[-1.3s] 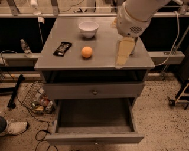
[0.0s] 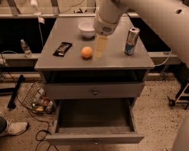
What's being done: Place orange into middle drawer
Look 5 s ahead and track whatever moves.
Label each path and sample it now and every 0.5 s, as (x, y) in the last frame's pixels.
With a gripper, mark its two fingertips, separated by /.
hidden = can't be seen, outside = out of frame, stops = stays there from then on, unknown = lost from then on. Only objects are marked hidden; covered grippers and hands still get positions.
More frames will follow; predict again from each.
orange: (87, 52) (87, 52) (87, 52) (87, 52) (87, 52) (87, 52) (87, 52) (87, 52) (87, 50) (85, 49) (83, 55)
robot gripper: (95, 29)/(97, 60) (96, 31)/(97, 60) (97, 32)/(98, 60) (95, 33)/(96, 60) (91, 34)/(93, 61) (88, 36)/(90, 62) (85, 41)/(88, 60) (84, 47)/(86, 58) (84, 46)/(86, 56) (82, 45)/(85, 56) (80, 51)/(84, 62)

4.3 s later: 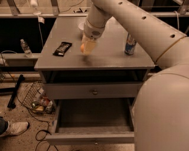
orange: (86, 48) (83, 53) (82, 60) (83, 66) (84, 73) (85, 81) (86, 89) (87, 99) (87, 104) (88, 108) (87, 116)
robot gripper: (84, 44)/(86, 55) (80, 48)/(84, 59) (79, 55)/(84, 66) (78, 60)/(84, 73) (79, 68)/(86, 80) (79, 78)/(88, 88) (79, 87)/(90, 95) (80, 97)/(91, 105) (81, 102)/(91, 110) (81, 106)/(92, 113) (81, 115)/(92, 122)

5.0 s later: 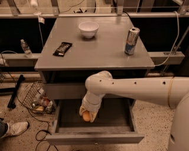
orange: (87, 116) (86, 119) (82, 120) (78, 121) (75, 121) (76, 121) (76, 121) (76, 120) (79, 119) (83, 117) (87, 113)
robot gripper: (81, 115)/(92, 122) (80, 117)/(90, 124) (76, 118)/(87, 125) (72, 120)/(83, 125) (69, 121)/(80, 125) (70, 120)/(81, 124) (70, 120)/(81, 124) (68, 120)/(81, 124) (65, 118)/(86, 125) (63, 114)/(90, 123) (68, 109)/(96, 118)

